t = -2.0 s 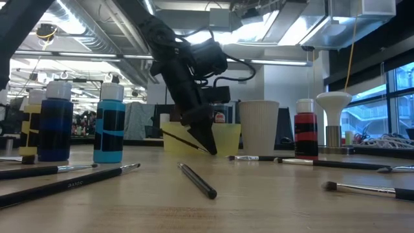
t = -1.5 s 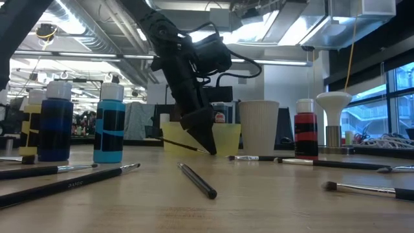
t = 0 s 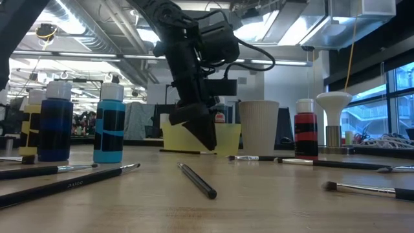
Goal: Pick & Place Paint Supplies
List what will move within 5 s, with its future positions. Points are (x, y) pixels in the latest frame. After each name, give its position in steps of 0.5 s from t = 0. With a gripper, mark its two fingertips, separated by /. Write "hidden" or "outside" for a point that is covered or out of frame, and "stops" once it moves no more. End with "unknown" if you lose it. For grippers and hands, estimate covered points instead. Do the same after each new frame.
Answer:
thin black paintbrush: (188, 152) (188, 152) (184, 152) (180, 152) (177, 106) (168, 17) (175, 17) (182, 18) stops
robot's left gripper: (216, 145)/(214, 148) (215, 155)/(213, 159) (209, 167)/(208, 168) (209, 161)/(209, 161) (194, 104)/(194, 104) outside outside outside outside outside outside
robot's right gripper: outside outside outside outside outside outside (227, 3)/(232, 5) (204, 19)/(210, 18) outside outside outside

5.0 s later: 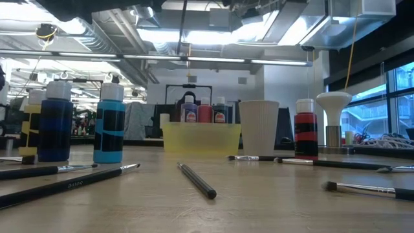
thin black paintbrush: (183, 20) (214, 26) (244, 31) (252, 69) (254, 98) (254, 114) hidden (262, 126) stops
robot's left gripper: outside outside outside (178, 4)/(179, 2) (178, 12)/(179, 10) (178, 13)/(179, 10) (177, 15)/(179, 13) (175, 29)/(176, 29) (175, 30)/(176, 29) stops
robot's right gripper: outside outside (233, 17)/(233, 17) (244, 50)/(245, 50) (243, 71)/(244, 71) (248, 84)/(250, 86) (241, 63)/(247, 67) (256, 46)/(254, 56) (299, 67)/(303, 76) (302, 91)/(306, 97) (302, 107)/(305, 111)

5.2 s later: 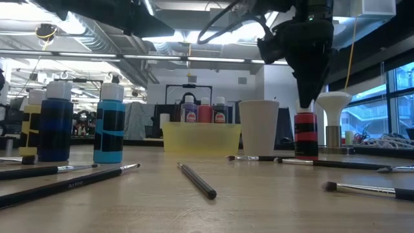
red paint bottle with black tape: (306, 130) (307, 131) (307, 131) (336, 95) (270, 48) (236, 60) (224, 101) (217, 126) (217, 129) stops
robot's left gripper: (175, 33)/(175, 32) (174, 34)/(175, 32) (174, 34)/(175, 32) (174, 34)/(175, 32) (174, 33)/(175, 32) (174, 34)/(175, 32) (174, 34)/(175, 32) (174, 36)/(174, 34) (173, 39)/(173, 37) (172, 41)/(172, 40) (172, 41)/(172, 40)
robot's right gripper: (301, 108)/(304, 111) (305, 114)/(307, 116) (307, 114)/(309, 116) (334, 75)/(333, 78) (272, 29)/(275, 31) (231, 52)/(235, 55) (218, 96)/(222, 97) (216, 115)/(220, 116) (218, 118)/(222, 119) (215, 124)/(219, 125) (215, 124)/(220, 125)

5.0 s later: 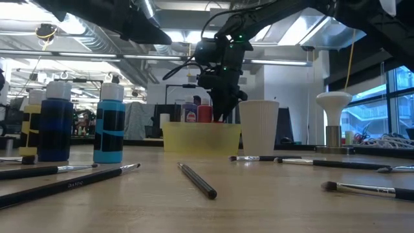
robot's left gripper: (172, 41)/(172, 40) (172, 43)/(171, 41) (171, 44)/(171, 42) (171, 44)/(171, 42) (170, 47)/(170, 45) (170, 47)/(169, 45) (170, 46)/(170, 44) (176, 11)/(173, 5) outside outside outside
robot's right gripper: (215, 124)/(220, 125) (215, 124)/(221, 126) (217, 125)/(224, 127) (219, 106)/(226, 109) (233, 83)/(238, 89) (235, 80)/(233, 87) (248, 80)/(246, 85) (241, 72)/(242, 75) (242, 71)/(247, 74) (273, 30)/(278, 49) outside

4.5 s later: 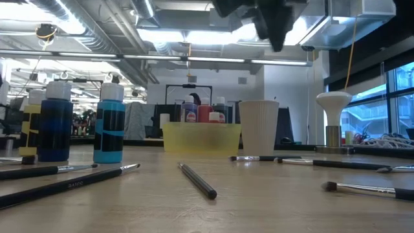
robot's right gripper: (273, 30)/(278, 49) outside (325, 2)/(322, 35) (327, 107)/(321, 112) (324, 154)/(316, 151) (321, 157)/(313, 154) (330, 162)/(321, 158) (319, 169)/(314, 163) (334, 158)/(329, 153) (332, 178)/(325, 170) (332, 197)/(326, 189)

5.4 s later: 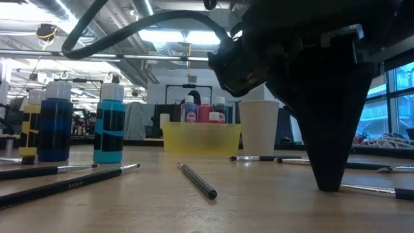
black brush with round bristles: (375, 191) (375, 186) (398, 131) (369, 82) (305, 37) (277, 16) (302, 32) (317, 41) (290, 28) (275, 40) (268, 67)
robot's right gripper: (337, 199)/(335, 192) (342, 197)/(342, 197) (385, 149)/(385, 149) (349, 44)/(349, 44) outside outside (281, 6)/(281, 6) (320, 22)/(320, 22) (297, 4)/(297, 4) (274, 19)/(274, 19) (258, 41)/(258, 41)

